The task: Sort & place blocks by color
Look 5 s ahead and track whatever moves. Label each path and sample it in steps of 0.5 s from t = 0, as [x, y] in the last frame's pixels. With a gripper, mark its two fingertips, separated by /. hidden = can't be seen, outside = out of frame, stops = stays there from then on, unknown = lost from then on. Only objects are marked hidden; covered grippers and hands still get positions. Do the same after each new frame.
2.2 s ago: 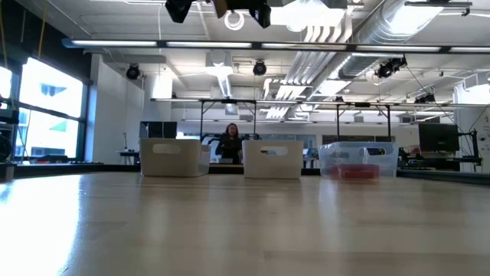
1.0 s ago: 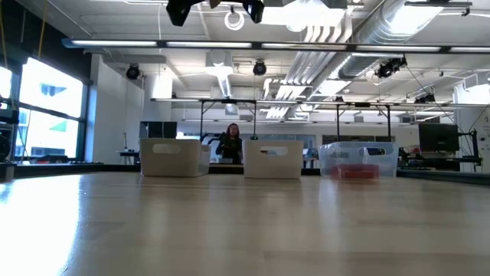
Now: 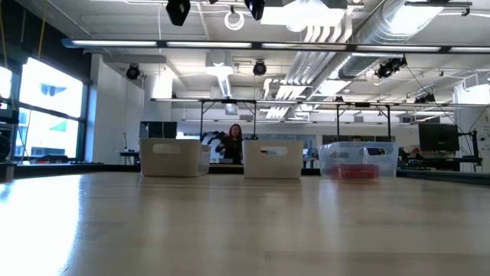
small wooden block: hidden hidden [189, 78] [186, 101] [181, 139] hidden hidden hidden hidden hidden hidden
robot's left gripper: outside outside [199, 44]/[201, 38] [186, 103]/[189, 102] [178, 133]/[183, 133] [175, 135]/[183, 133] [196, 97]/[202, 88] [196, 31]/[195, 15] [158, 30]/[150, 7] [127, 29]/[113, 2] [129, 43]/[117, 19]
robot's right gripper: outside outside [221, 11]/[230, 29] [234, 36]/[244, 48] [238, 41]/[248, 52] [238, 41]/[248, 52] [238, 40]/[248, 52] [240, 43]/[251, 55] [240, 43]/[251, 55] [243, 44]/[253, 57] [245, 46]/[255, 58]

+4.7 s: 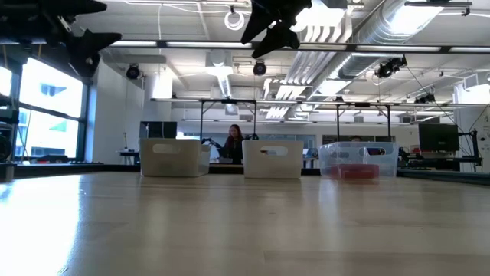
robot's left gripper: [123, 35]/[111, 10] [133, 61]/[122, 39] [133, 72]/[123, 54] stops
robot's right gripper: [243, 44]/[253, 57] [245, 46]/[255, 58] [263, 42]/[272, 54] [300, 39]/[307, 55] [331, 34]/[333, 53] [365, 48]/[359, 70] [382, 53]/[372, 75] [382, 60]/[373, 82] [382, 74]/[374, 95] stops

